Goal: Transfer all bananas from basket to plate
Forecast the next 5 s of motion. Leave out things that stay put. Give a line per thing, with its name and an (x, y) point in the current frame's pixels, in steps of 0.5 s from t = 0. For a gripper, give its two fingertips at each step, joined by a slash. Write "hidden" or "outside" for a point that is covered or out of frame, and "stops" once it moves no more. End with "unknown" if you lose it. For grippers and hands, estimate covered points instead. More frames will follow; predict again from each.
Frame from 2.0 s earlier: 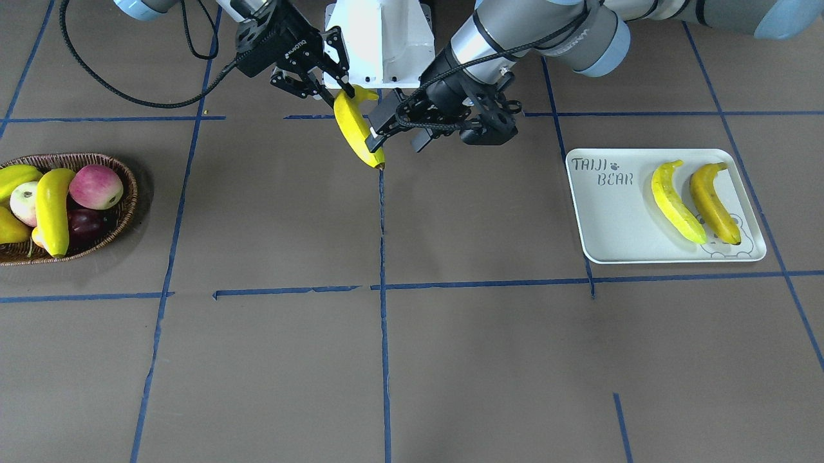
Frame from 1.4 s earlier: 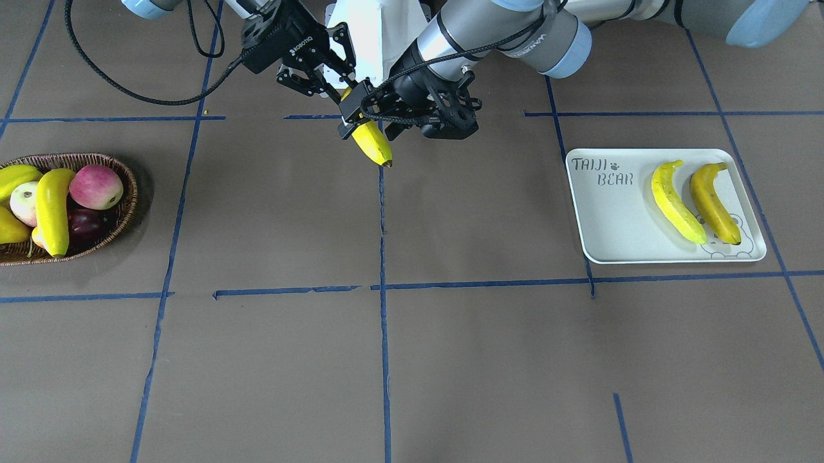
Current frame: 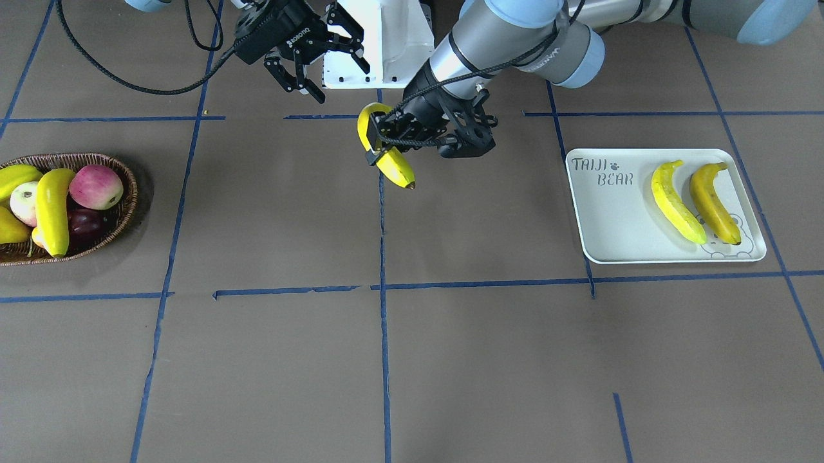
yellow banana: (384, 147) (498, 192) (559, 198) (613, 199) (647, 201) (649, 205) stops
robot's left gripper: (382, 161)/(368, 162) (492, 209)/(479, 212) (617, 206)/(604, 210) (643, 208)/(631, 212) (657, 206)/(633, 215) (654, 199)/(615, 210) (630, 187)/(593, 197) (615, 186)/(578, 197) (606, 185)/(568, 196) stops
robot's right gripper: (365, 69)/(324, 97) (339, 58)/(299, 86) (322, 61)/(282, 88) (319, 64)/(279, 90) (308, 72)/(267, 96) (250, 96)/(207, 114) (135, 123)/(85, 137) (74, 150)/(21, 161) (67, 174)/(16, 183) (66, 186)/(20, 192) (69, 189)/(27, 195)

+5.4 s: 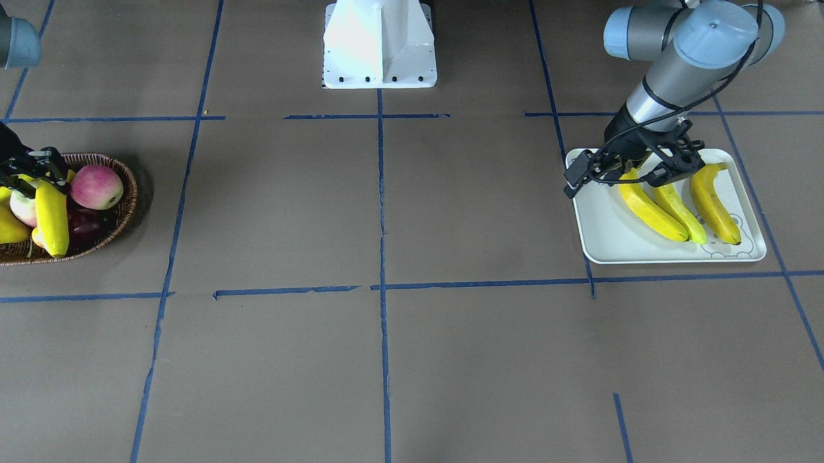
yellow banana: (53, 210) (30, 193) (11, 177) (62, 171) (192, 149) (327, 125) (348, 116) (361, 110) (363, 109) (364, 110) (399, 151)
robot's left gripper: (605, 185)/(568, 196) (603, 184)/(566, 196) (601, 187)/(564, 199) (569, 185)/(534, 197) (509, 167)/(471, 174) (461, 150)/(424, 143) (408, 126)/(367, 112) (380, 125)/(337, 111) (358, 115)/(333, 105) (354, 114)/(336, 107) (364, 132)/(348, 127)
robot's right gripper: (70, 190)/(32, 196) (60, 185)/(39, 189) (25, 160)/(2, 166) (79, 152)/(59, 160) (238, 131)/(221, 140) (338, 99)/(321, 109) (358, 86)/(341, 99) (367, 75)/(350, 88) (366, 74)/(349, 87) (367, 71)/(345, 88) (364, 46)/(325, 80)

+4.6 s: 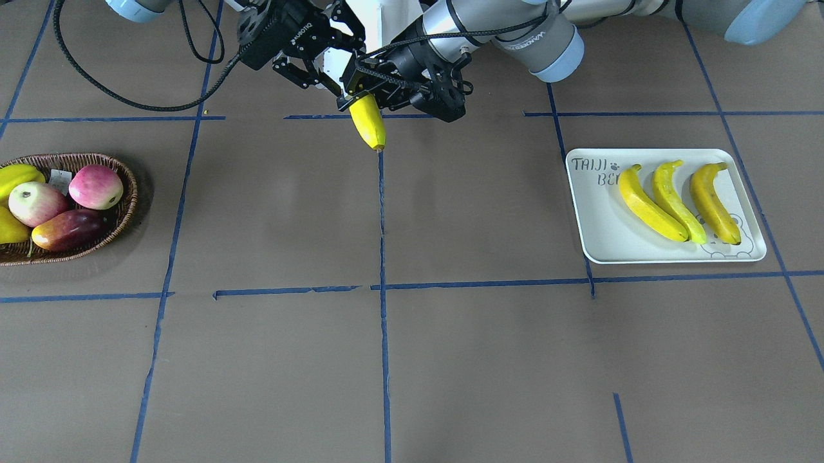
yellow banana: (364, 111) (408, 161) (457, 196) (516, 198) (576, 199) (619, 202) (620, 206) (620, 210) stops
robot's left gripper: (354, 114)/(337, 108) (374, 149)/(357, 145) (470, 220)/(453, 221) (573, 219)/(556, 222) (610, 213)/(594, 219) (621, 210)/(606, 216) (631, 205)/(598, 218) (636, 195)/(596, 206) (673, 188)/(629, 197) (745, 191)/(695, 199) outside/(818, 191)
robot's right gripper: (369, 66)/(340, 89) (360, 42)/(321, 76) (333, 25)/(295, 60) (301, 40)/(262, 72) (265, 57)/(225, 86) (229, 73)/(187, 99) (199, 92)/(157, 117) (125, 136)/(76, 158) outside outside outside

